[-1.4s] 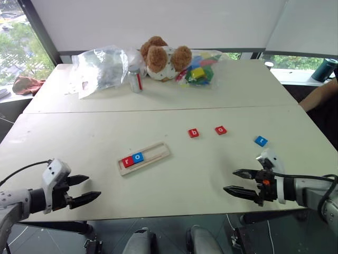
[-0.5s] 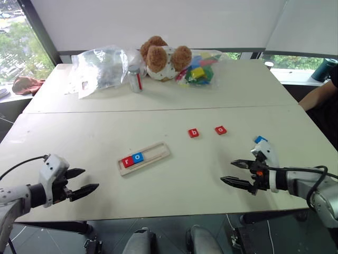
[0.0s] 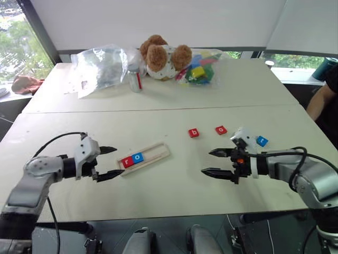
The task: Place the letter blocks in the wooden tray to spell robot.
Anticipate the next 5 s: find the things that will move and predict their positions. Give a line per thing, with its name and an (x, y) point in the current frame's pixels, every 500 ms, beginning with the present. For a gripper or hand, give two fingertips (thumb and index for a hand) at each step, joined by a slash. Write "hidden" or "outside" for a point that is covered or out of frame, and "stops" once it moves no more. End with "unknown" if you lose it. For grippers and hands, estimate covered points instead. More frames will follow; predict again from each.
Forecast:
wooden tray: (144, 159) (145, 159) (147, 160) (156, 160) (171, 161) (180, 162) stops
red letter r block: (127, 162) (129, 162) (131, 162) (139, 161) (155, 160) (164, 160) stops
blue letter o block: (138, 158) (140, 158) (141, 159) (150, 159) (165, 159) (174, 160) stops
red letter b block: (193, 133) (194, 133) (195, 133) (196, 133) (193, 133) (192, 133) (192, 133) (202, 128) (225, 146) (233, 156) (233, 156)
left gripper: (117, 149)/(125, 170) (122, 152)/(129, 172) (127, 155)/(133, 173) (137, 154)/(140, 173) (151, 153)/(152, 174) (144, 146)/(144, 168) (130, 137)/(136, 158) (130, 132)/(139, 153) (146, 136)/(153, 159) (150, 141)/(154, 165) (149, 144)/(152, 169)
right gripper: (209, 153)/(201, 171) (207, 156)/(199, 174) (205, 158)/(198, 178) (211, 155)/(202, 173) (222, 146)/(209, 161) (219, 132)/(203, 140) (206, 132)/(193, 136) (208, 128)/(197, 129) (231, 146)/(220, 147) (244, 140)/(227, 143) (241, 145)/(231, 161)
person's hand: outside outside outside outside outside (310, 114)/(306, 117) (318, 118)/(314, 122) (326, 123)/(323, 127) (325, 123)/(321, 126) stops

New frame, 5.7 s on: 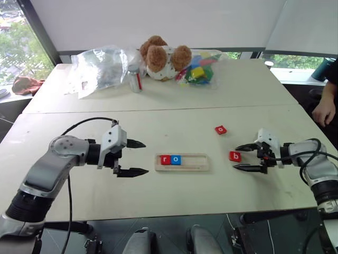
blue letter o block: (175, 160) (175, 160) (175, 160) (175, 160) (174, 157) (172, 155) stops
red letter b block: (234, 157) (220, 157) (203, 157) (186, 158) (184, 157) (182, 154) stops
left gripper: (146, 146)/(149, 171) (144, 145)/(148, 170) (142, 144)/(147, 167) (140, 142)/(146, 165) (141, 143)/(147, 166) (141, 142)/(147, 165) (141, 142)/(148, 165) (141, 142)/(147, 165) (145, 137)/(151, 160) (151, 131)/(156, 155) (150, 135)/(156, 158)
right gripper: (235, 149)/(232, 166) (220, 151)/(218, 163) (203, 152)/(201, 164) (186, 152)/(185, 164) (182, 151)/(182, 167) (180, 147)/(180, 169) (184, 136)/(182, 158) (183, 137)/(181, 159) (207, 129)/(197, 142) (237, 121)/(216, 123) (230, 129)/(209, 131)

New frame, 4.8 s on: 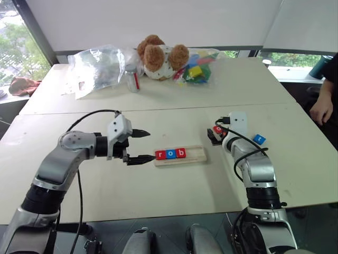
red letter o block: (219, 129) (219, 129) (217, 129) (223, 138) (229, 151) (229, 156) (226, 155) (223, 154) (208, 148) (196, 150) (190, 152)
left gripper: (151, 134)/(156, 157) (149, 136)/(155, 158) (148, 136)/(155, 158) (149, 136)/(156, 158) (153, 137)/(159, 159) (152, 139)/(157, 161) (147, 142)/(152, 164) (142, 144)/(146, 168) (141, 146)/(144, 169) (142, 147)/(145, 170) (143, 147)/(147, 171)
right gripper: (230, 128)/(209, 130) (231, 131)/(209, 133) (226, 131)/(211, 133) (230, 137)/(218, 139) (238, 150)/(220, 151) (240, 150)/(221, 152) (233, 149)/(221, 155) (227, 149)/(221, 158) (209, 143)/(209, 154) (197, 145)/(198, 156) (189, 145)/(192, 157)

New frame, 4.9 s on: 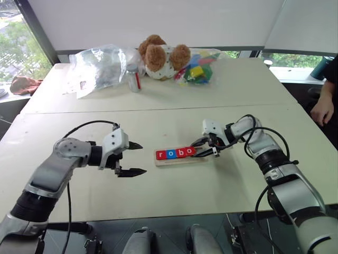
blue letter t block: hidden hidden (260, 140) (259, 140) (257, 138) (241, 142) (226, 150) (224, 152) (224, 153) (219, 149) (204, 146)
left gripper: (143, 148)/(147, 171) (144, 147)/(148, 169) (149, 144)/(153, 168) (158, 143)/(161, 167) (161, 143)/(165, 167) (159, 144)/(163, 167) (157, 144)/(160, 168) (154, 144)/(157, 167) (148, 144)/(151, 168) (143, 145)/(147, 168) (143, 144)/(147, 166)
right gripper: (190, 146)/(192, 157) (187, 141)/(190, 160) (227, 116)/(215, 127) (259, 131)/(240, 130) (264, 143)/(250, 138) (247, 144)/(236, 143) (235, 149)/(219, 150) (234, 143)/(221, 152) (226, 138)/(227, 158) (217, 143)/(218, 156) (204, 141)/(206, 152)

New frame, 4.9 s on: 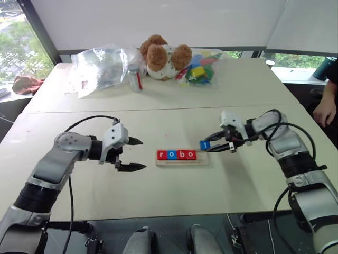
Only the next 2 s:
blue letter t block: (205, 145) (202, 150) (201, 153) stops
right gripper: (204, 140)/(206, 151) (202, 144)/(204, 155) (200, 146)/(203, 158) (199, 142)/(203, 157) (198, 138)/(202, 155)

